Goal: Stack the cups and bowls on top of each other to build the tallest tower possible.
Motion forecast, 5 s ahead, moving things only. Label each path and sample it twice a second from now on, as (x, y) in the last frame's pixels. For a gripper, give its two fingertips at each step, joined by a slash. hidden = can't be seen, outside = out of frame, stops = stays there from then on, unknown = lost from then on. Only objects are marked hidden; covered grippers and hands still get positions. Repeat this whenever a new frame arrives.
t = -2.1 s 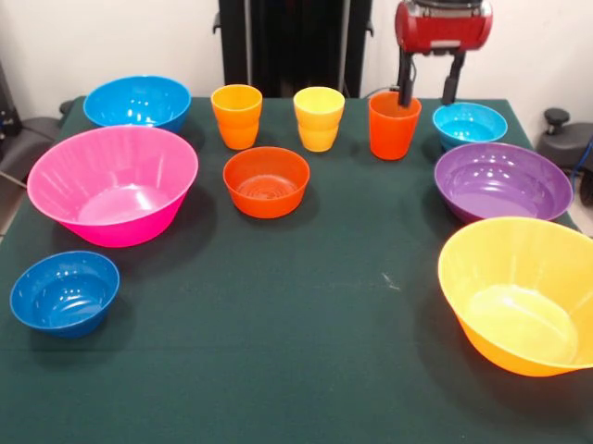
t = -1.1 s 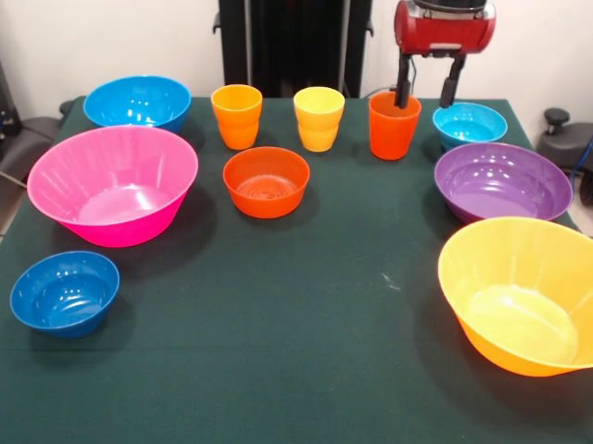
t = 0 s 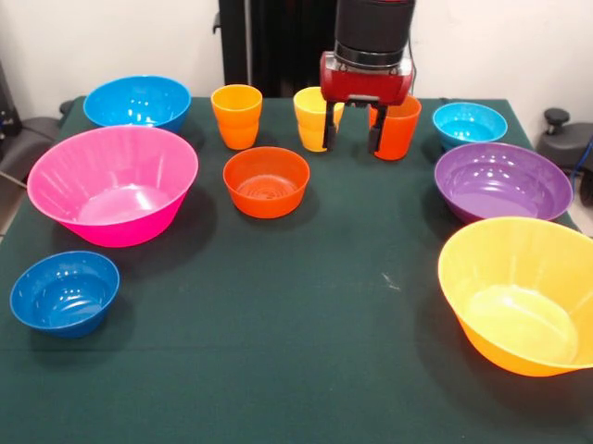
gripper: (371, 152)/(338, 150) (369, 154)/(337, 152) (361, 164)/(329, 162) (344, 177)/(312, 175) (341, 192)/(310, 191) (339, 194)/(308, 193) (329, 192)/(299, 191) (321, 193)/(291, 192) (322, 196)/(291, 196) (328, 194)/(296, 194) (329, 187)/(295, 186)

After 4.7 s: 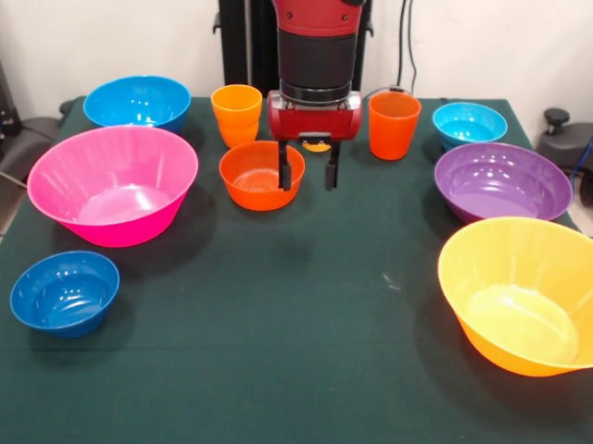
orange bowl: (262, 175) (262, 175) (262, 175) (262, 175) (261, 175) (255, 175) (258, 177) (259, 178) (263, 181) (266, 186) (272, 200)
gripper: (328, 190)/(294, 190) (326, 185)/(293, 185) (314, 186)/(282, 186) (312, 188)/(283, 189) (310, 188)/(283, 189) (294, 187)/(294, 187) (297, 194)/(297, 194) (297, 198)/(297, 198) (300, 205)/(300, 205) (301, 210)/(301, 210) (307, 223)/(307, 223)

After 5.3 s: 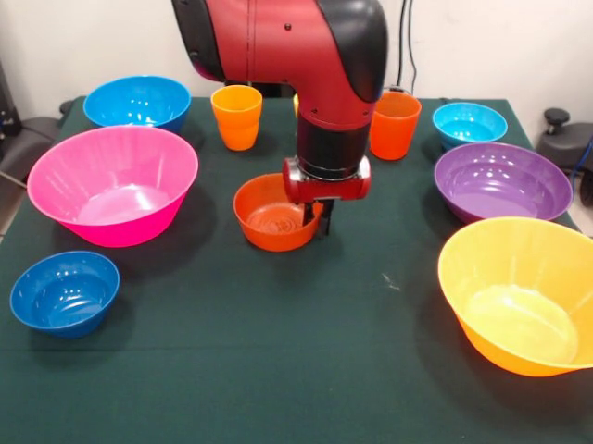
orange bowl: (279, 212) (288, 226) (290, 229) stops
gripper: (318, 236)/(318, 236) (332, 252)/(331, 252) (332, 253)/(332, 253) (347, 258)/(317, 259) (347, 258)/(317, 259) (354, 253)/(323, 254) (368, 232)/(336, 233) (383, 202)/(350, 203) (397, 153)/(365, 153) (409, 105)/(377, 105) (430, 99)/(398, 100)

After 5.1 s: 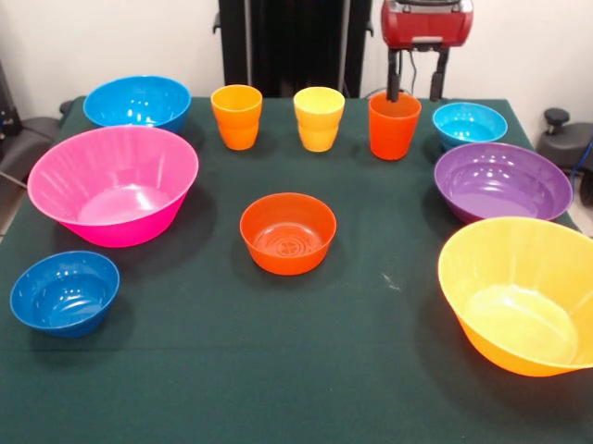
gripper: (434, 100)/(402, 100) (435, 105)/(405, 106) (404, 100)/(373, 99) (375, 92)/(343, 90) (363, 90)/(332, 88) (330, 90)/(299, 87) (327, 98)/(297, 96) (328, 96)/(300, 94) (312, 90)/(286, 88) (314, 97)/(288, 95) (313, 104)/(287, 102)

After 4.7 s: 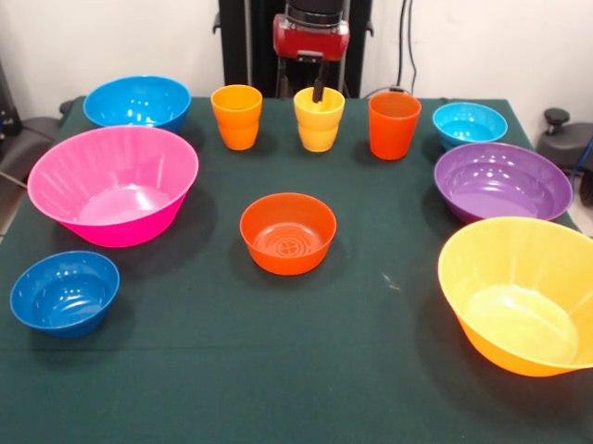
yellow cup: (319, 118) (319, 118) (319, 118) (319, 118) (317, 117) (327, 111) (330, 106) (343, 76) (365, 77) (367, 129) (363, 165)
gripper: (316, 102)/(290, 100) (312, 103)/(286, 100) (311, 103)/(286, 101) (315, 108)/(290, 106) (319, 111)/(294, 110) (310, 109)/(308, 109) (311, 101)/(311, 101) (323, 69)/(323, 69) (342, 73)/(342, 73) (340, 126)/(340, 126) (335, 163)/(335, 163)

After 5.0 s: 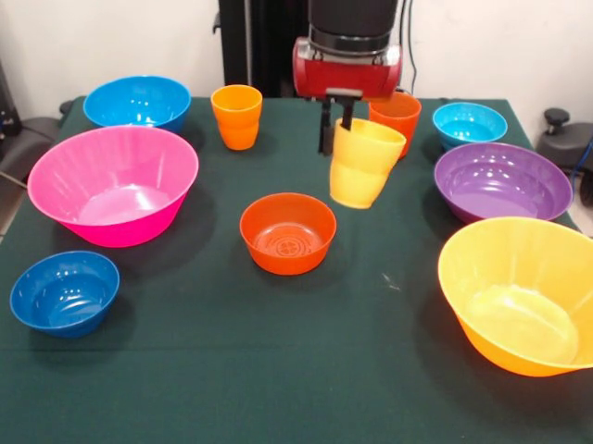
orange bowl: (288, 233) (288, 233) (288, 233) (288, 233) (271, 230) (287, 214) (297, 206) stops
yellow cup: (363, 162) (354, 191) (317, 196) (270, 190) (270, 185) (303, 186) (320, 186) (322, 186) (320, 185) (313, 184) (299, 187)
gripper: (336, 158)/(336, 158) (329, 187)/(329, 187) (289, 192)/(289, 192) (243, 184)/(243, 184) (245, 180)/(245, 180) (280, 185)/(280, 185) (298, 184)/(298, 184) (298, 184)/(298, 184) (296, 183)/(296, 183) (291, 183)/(291, 183) (279, 182)/(279, 182)

